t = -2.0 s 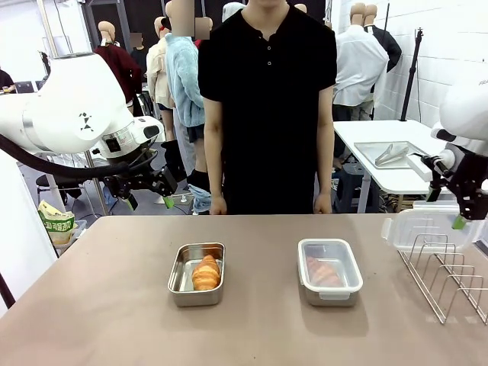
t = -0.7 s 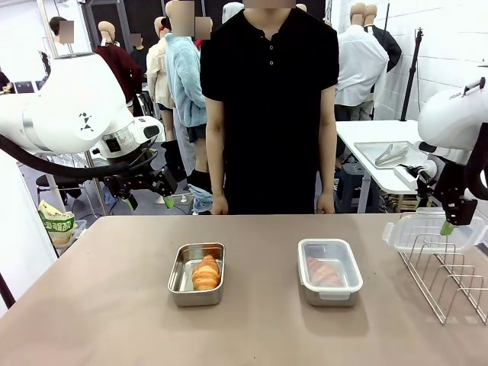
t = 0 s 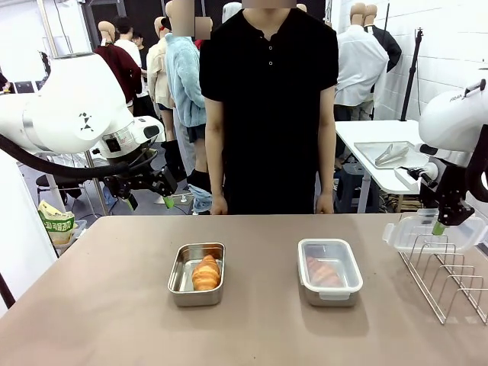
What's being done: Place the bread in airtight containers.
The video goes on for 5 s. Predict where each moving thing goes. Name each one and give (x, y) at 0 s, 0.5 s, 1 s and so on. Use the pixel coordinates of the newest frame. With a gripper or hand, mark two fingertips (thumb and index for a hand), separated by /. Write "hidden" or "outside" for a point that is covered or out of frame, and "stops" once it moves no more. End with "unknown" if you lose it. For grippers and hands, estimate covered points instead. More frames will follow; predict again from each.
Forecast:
clear plastic lid with clips: (435, 231) (435, 227) (435, 222) (420, 178) (406, 134) (367, 100) (330, 104) stops
hand on the left: (226, 215)/(220, 223) (226, 215)/(220, 223) (226, 215)/(220, 223) (226, 215)/(220, 223) (226, 215)/(220, 223) (231, 212)/(226, 219) (251, 192)/(253, 202) (267, 144)/(276, 160) (282, 126)/(290, 144) (299, 121)/(313, 129) (299, 122)/(313, 128)
hand on the right: (317, 213)/(323, 220) (316, 213)/(323, 220) (316, 213)/(323, 220) (317, 212)/(323, 219) (318, 212)/(324, 218) (321, 208)/(325, 214) (335, 176)/(330, 187) (359, 108)/(368, 128) (352, 108)/(368, 117) (347, 103)/(359, 108) (347, 102)/(359, 108)
robot's right gripper: (426, 224)/(437, 235) (428, 223)/(431, 226) (429, 217)/(431, 220) (458, 177)/(461, 180) (431, 129)/(435, 132) (369, 83)/(372, 86) (333, 99)/(335, 102) stops

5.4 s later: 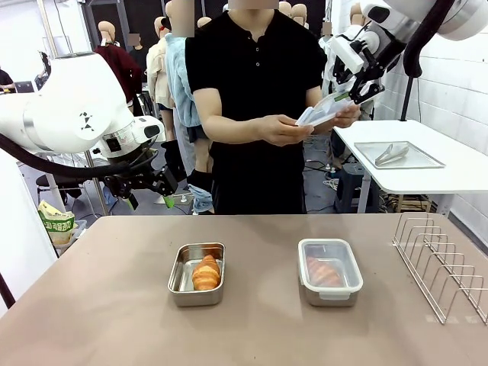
clear plastic lid with clips: (330, 106) (330, 98) (330, 91) (330, 93) (330, 95) (329, 97) (322, 104) (288, 133) (244, 197) (201, 262) (197, 266)
hand on the left: (299, 122)/(313, 128) (299, 116)/(315, 122) (299, 112)/(316, 117) (296, 115)/(313, 120) (293, 118)/(309, 123) (292, 120)/(308, 125) (286, 128)/(301, 135) (261, 160)/(268, 177) (222, 207)/(215, 222) (183, 255)/(163, 266) (178, 261)/(164, 272)
hand on the right: (347, 102)/(359, 108) (350, 93)/(362, 98) (352, 85)/(363, 90) (350, 89)/(359, 94) (347, 92)/(355, 98) (345, 94)/(353, 100) (338, 99)/(344, 105) (310, 117)/(301, 128) (267, 184)/(270, 199) (224, 251)/(239, 269) (220, 256)/(233, 276)
robot's right gripper: (333, 100)/(336, 103) (333, 94)/(335, 97) (334, 79)/(345, 90) (332, 73)/(356, 97) stops

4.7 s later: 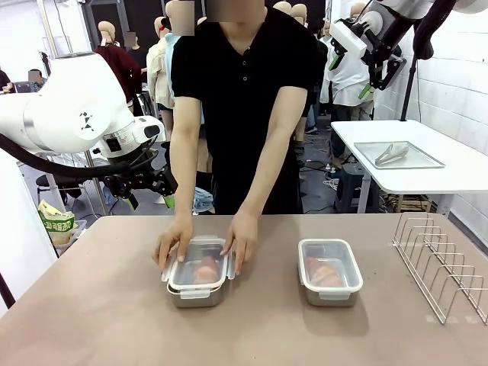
hand on the left: (181, 260)/(162, 271) (177, 262)/(165, 273) (177, 263)/(164, 274) (176, 265)/(161, 275) (185, 254)/(163, 271) (207, 240)/(199, 253) (203, 240)/(199, 249) (202, 214)/(193, 223) (203, 209)/(196, 215) (206, 213)/(201, 219) (214, 212)/(209, 220)
hand on the right: (222, 254)/(237, 274) (219, 258)/(230, 278) (217, 262)/(230, 281) (213, 265)/(232, 275) (214, 266)/(227, 286) (189, 282)/(188, 305) (200, 277)/(204, 292) (272, 218)/(278, 228) (297, 196)/(301, 204) (297, 210)/(302, 215) (304, 211)/(309, 217)

